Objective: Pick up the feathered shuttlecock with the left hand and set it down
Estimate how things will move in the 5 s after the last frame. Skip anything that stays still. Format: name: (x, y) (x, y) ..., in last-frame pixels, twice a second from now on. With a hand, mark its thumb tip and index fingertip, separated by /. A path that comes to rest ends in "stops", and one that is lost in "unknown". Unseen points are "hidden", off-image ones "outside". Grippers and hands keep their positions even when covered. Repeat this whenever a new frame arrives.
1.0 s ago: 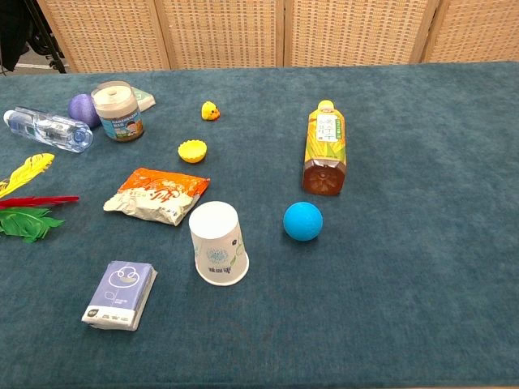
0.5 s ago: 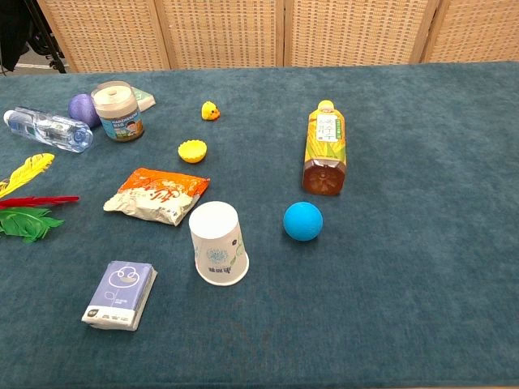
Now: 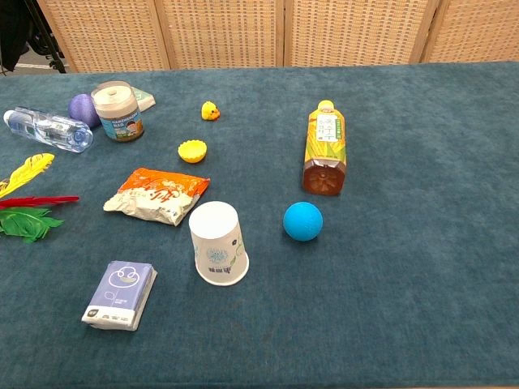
colorful feathered shuttlecock: (10, 203) (10, 203) (10, 203) (10, 203) (10, 203) (6, 201) (0, 177) (4, 157) (15, 112) (28, 97) (39, 152)
left robot hand: outside outside outside (12, 192)/(24, 159) (38, 187)/(45, 158) (32, 179)/(35, 156) (24, 169)/(10, 165) (31, 141)/(8, 139) (41, 90)/(14, 89) (28, 60)/(2, 66) (32, 119)/(9, 124)

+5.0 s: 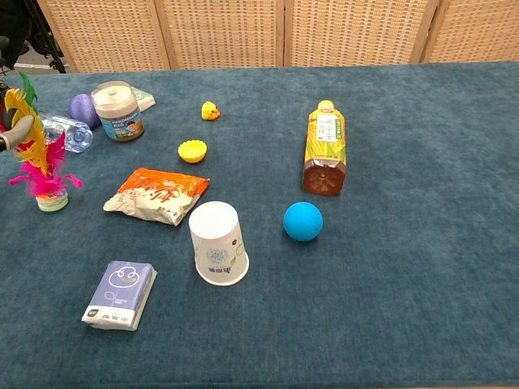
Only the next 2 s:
colorful feathered shuttlecock: (39, 152) (39, 148) (27, 167) (22, 171) (10, 192)
left robot hand: (32, 119)/(9, 124) (43, 125)/(26, 46) (39, 96)/(0, 32) outside outside

